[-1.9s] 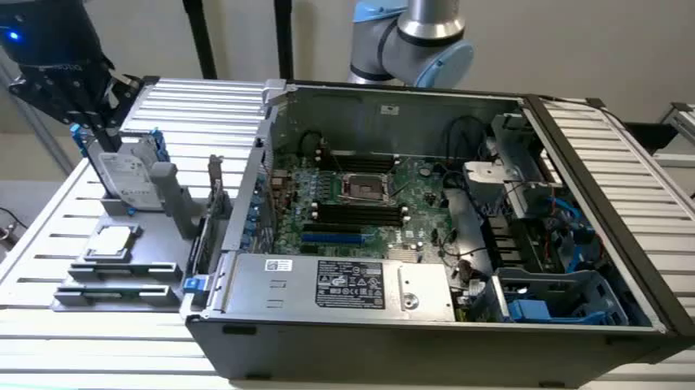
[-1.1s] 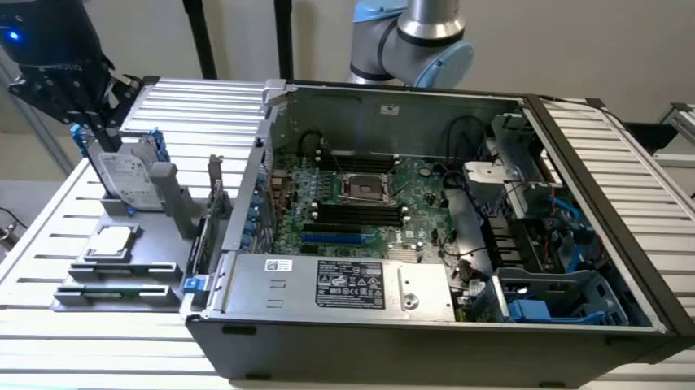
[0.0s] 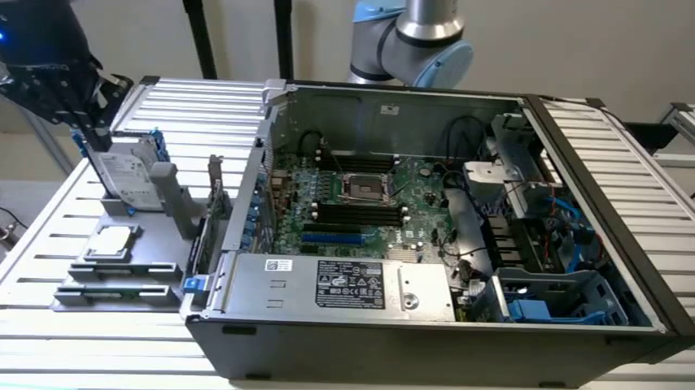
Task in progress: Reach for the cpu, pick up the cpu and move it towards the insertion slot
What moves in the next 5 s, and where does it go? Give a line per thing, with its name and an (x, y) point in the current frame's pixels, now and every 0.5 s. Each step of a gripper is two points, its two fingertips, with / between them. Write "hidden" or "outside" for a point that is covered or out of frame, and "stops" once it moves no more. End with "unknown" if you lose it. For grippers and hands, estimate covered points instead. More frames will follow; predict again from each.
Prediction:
gripper: (107, 150)/(107, 150) (88, 150)/(88, 150) (69, 150)/(69, 150) (63, 151)/(63, 151) (69, 151)/(57, 151) (78, 151)/(46, 150) (85, 149)/(38, 148) (88, 154)/(41, 153) (90, 163)/(43, 162) (92, 173)/(45, 172) (96, 180)/(49, 179)

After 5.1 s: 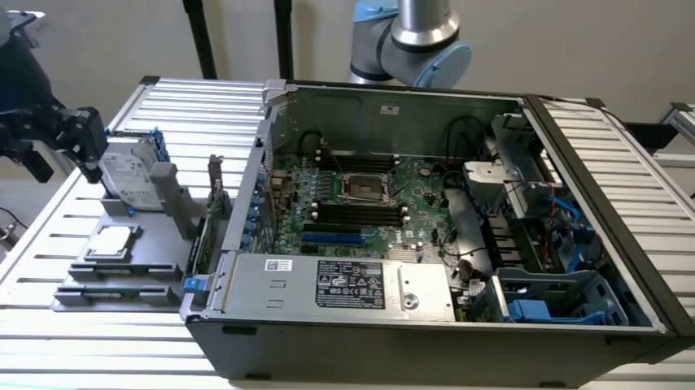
gripper: (97, 181)/(50, 180) (100, 185)/(54, 185) (103, 190)/(58, 190) (106, 195)/(62, 194) (109, 200)/(66, 200) (112, 205)/(69, 204) (115, 209)/(73, 208) (117, 213)/(76, 212) (120, 217)/(79, 217) (122, 221)/(82, 221) (124, 225)/(85, 225)

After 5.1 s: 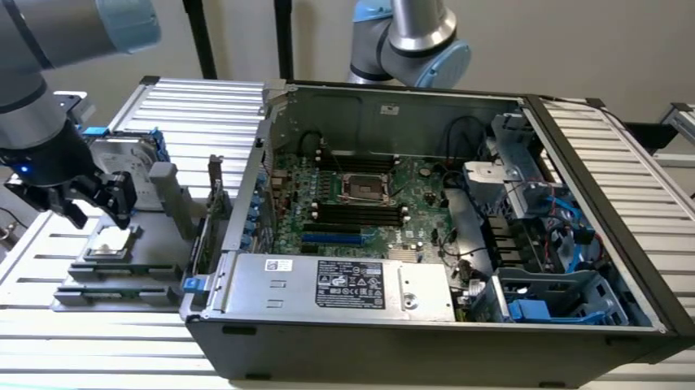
gripper: (125, 226)/(86, 225) (127, 230)/(88, 230) (129, 235)/(90, 234) (131, 238)/(93, 238) (132, 240)/(94, 240) stops

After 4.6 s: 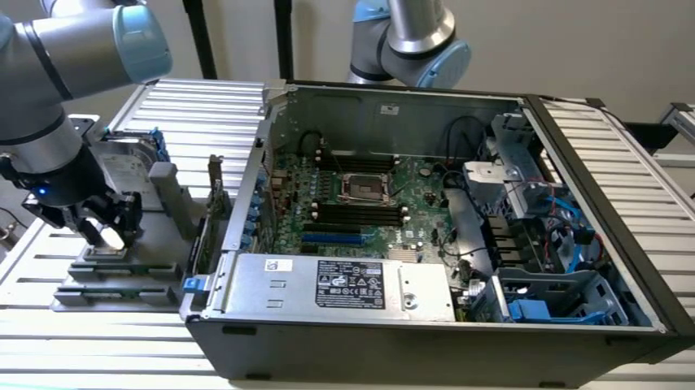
square silver CPU: (110, 242) (110, 241) (110, 241) (110, 241) (107, 237) (101, 227) (94, 217) (94, 207) (93, 196) (92, 186) (102, 172)
gripper: (130, 241)/(97, 240) (130, 241)/(99, 241) (129, 241)/(99, 241) (129, 241)/(99, 241) (128, 239)/(97, 238) (122, 231)/(91, 230) (117, 221)/(85, 221) (114, 211)/(80, 211) (112, 201)/(77, 200) (115, 190)/(79, 189) (125, 178)/(88, 177)

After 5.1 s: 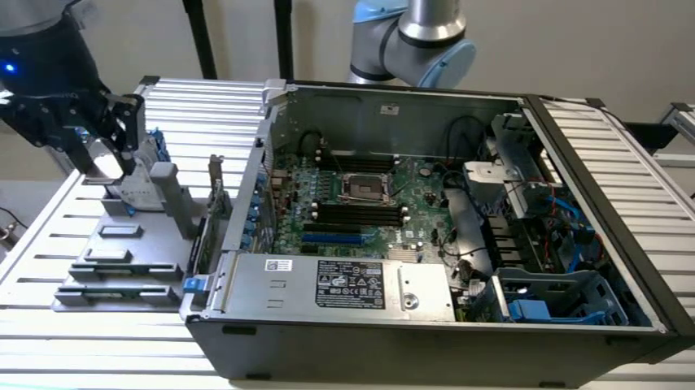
square silver CPU: (104, 169) (116, 155) (130, 144) (147, 136) (166, 134) (188, 134) (209, 133) (230, 134) (251, 134) (273, 133) (293, 132)
gripper: (127, 175)/(90, 175) (140, 162)/(100, 161) (153, 149)/(112, 148) (170, 142)/(129, 140) (189, 137)/(147, 135) (210, 136)/(168, 135) (231, 136)/(190, 135) (252, 137)/(211, 135) (272, 137)/(232, 135) (293, 137)/(253, 135) (313, 136)/(274, 134)

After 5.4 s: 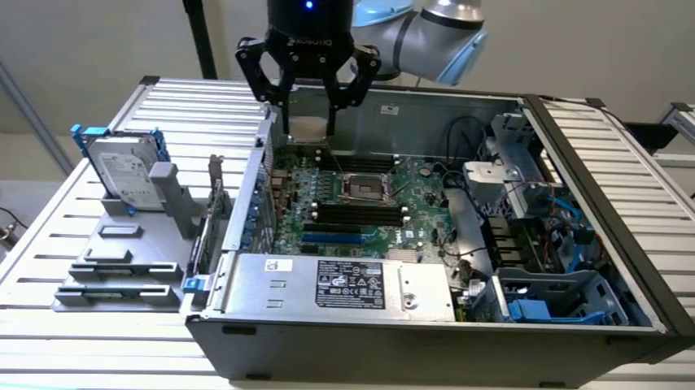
square silver CPU: (308, 130) (320, 126) (333, 123) (347, 119) (362, 117) (375, 116) (379, 116) stops
gripper: (328, 134)/(290, 133) (339, 130)/(303, 129) (350, 126)/(315, 124) (363, 122)/(329, 121) (376, 120)/(344, 118) (390, 119)/(358, 117) (396, 118)/(365, 117) stops

